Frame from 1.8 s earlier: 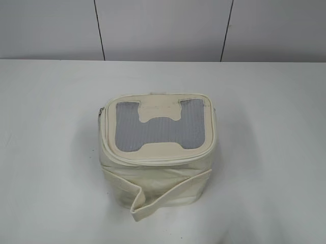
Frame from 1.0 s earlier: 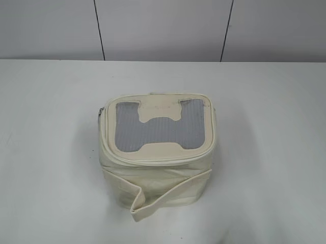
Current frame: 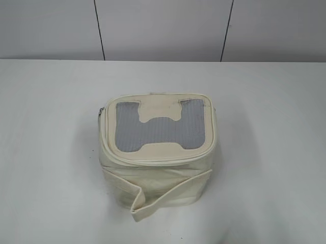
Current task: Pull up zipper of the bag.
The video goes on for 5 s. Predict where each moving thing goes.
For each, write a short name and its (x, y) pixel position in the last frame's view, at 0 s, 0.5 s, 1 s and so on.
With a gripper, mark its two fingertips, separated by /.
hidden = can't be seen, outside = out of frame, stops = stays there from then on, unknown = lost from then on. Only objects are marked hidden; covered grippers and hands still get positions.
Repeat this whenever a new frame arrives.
left gripper: outside outside outside (16, 100)/(16, 110) (22, 77)/(22, 88) (32, 87)/(32, 98) (33, 89)/(33, 101) (36, 93)/(35, 105) (39, 98)/(38, 109) (53, 103)/(51, 115) (59, 105)/(58, 117)
right gripper: outside outside (271, 69)/(279, 78) (220, 40)/(227, 48) (178, 16)/(186, 24) (161, 37)/(168, 44) (129, 57)/(138, 64) (130, 73)/(138, 79) (130, 88)/(139, 94) (127, 92)/(136, 98) (128, 102)/(137, 107)

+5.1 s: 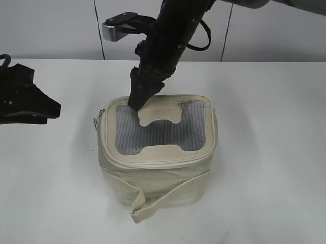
metal zipper pull with ring: (98, 119) (95, 120) (93, 120) (94, 120) (94, 120) (95, 122) (95, 138) (103, 175) (142, 183) hidden hidden
left gripper: (60, 106)/(59, 117) (65, 104)/(63, 115) (73, 107)/(70, 118) (83, 116)/(79, 127) (94, 126)/(89, 135) (94, 125)/(89, 135) (94, 146)/(87, 155) (101, 179)/(91, 191) (149, 196)/(139, 207) (174, 195)/(164, 206) (190, 189)/(182, 201)

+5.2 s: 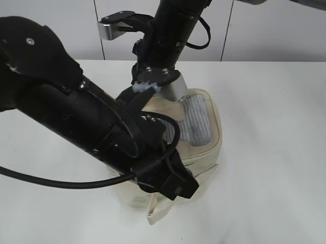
left gripper: (198, 186)/(190, 198) (188, 193)/(178, 205) (178, 200)/(166, 213) (137, 145)/(127, 158) (134, 103)/(127, 113) (167, 86)/(160, 93) (190, 84)/(182, 90) (201, 86)/(193, 92) (202, 86)/(194, 92) (199, 92)/(191, 97) (194, 101)/(186, 106)
right gripper: (130, 103)/(139, 108) (129, 99)/(138, 104) (129, 96)/(138, 101) (138, 85)/(147, 91) (180, 57)/(188, 63) (232, 62)/(239, 69) (242, 91)/(250, 98) stops

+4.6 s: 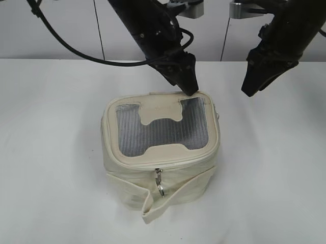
left gripper: (198, 90)/(190, 96) (192, 104)/(184, 110) (189, 104)/(181, 109) (186, 103)/(178, 108) (187, 102)/(179, 107) (191, 102)/(182, 107) stops
right gripper: (241, 90)/(250, 97) (241, 90)/(250, 97) (242, 92)/(250, 98) (242, 93)/(250, 100) (251, 109)/(257, 117) (234, 115)/(239, 126) (222, 120)/(225, 133) (221, 122)/(224, 136) (221, 122)/(223, 136) (220, 122)/(223, 137) (222, 128)/(227, 141)

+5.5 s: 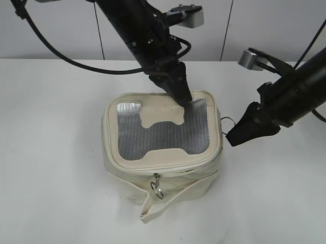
metal zipper pull with ring: (227, 125) (231, 127) (226, 142) (224, 144) (223, 132) (222, 129) (222, 128) (222, 128) (222, 128) (221, 129) hidden
right gripper: (226, 136)/(233, 146) (231, 139)/(238, 149) (225, 154)/(234, 165) (220, 174)/(231, 185) (225, 185)/(237, 195) (260, 143)/(270, 154) (276, 118)/(282, 128) (257, 128)/(262, 139) (234, 141)/(239, 153) (223, 140)/(224, 154) (220, 128)/(219, 145)

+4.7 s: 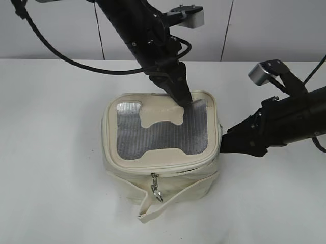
metal zipper pull with ring: (156, 188) (156, 185) (155, 184) (154, 185) (154, 189) (155, 190) (153, 190) (143, 189) hidden hidden hidden
metal zipper pull with ring: (221, 129) hidden (224, 136) (226, 143) (219, 158) (208, 174) (199, 188) hidden hidden hidden hidden
left gripper: (192, 102)/(183, 107) (189, 101)/(181, 105) (190, 101)/(182, 105) (191, 102)/(183, 106) (193, 103)/(185, 107) (193, 103)/(185, 107) (193, 103)/(184, 107) (192, 103)/(184, 107) (191, 102)/(183, 107) (160, 96)/(152, 101) (108, 87)/(99, 93)
right gripper: (222, 136)/(220, 151) (219, 124)/(219, 141) (220, 139)/(224, 150) (227, 151)/(233, 162) (220, 168)/(228, 180) (209, 189)/(218, 201) (192, 206)/(203, 219) (148, 206)/(159, 217) (131, 206)/(142, 217) (169, 190)/(178, 202) (228, 163)/(235, 174)

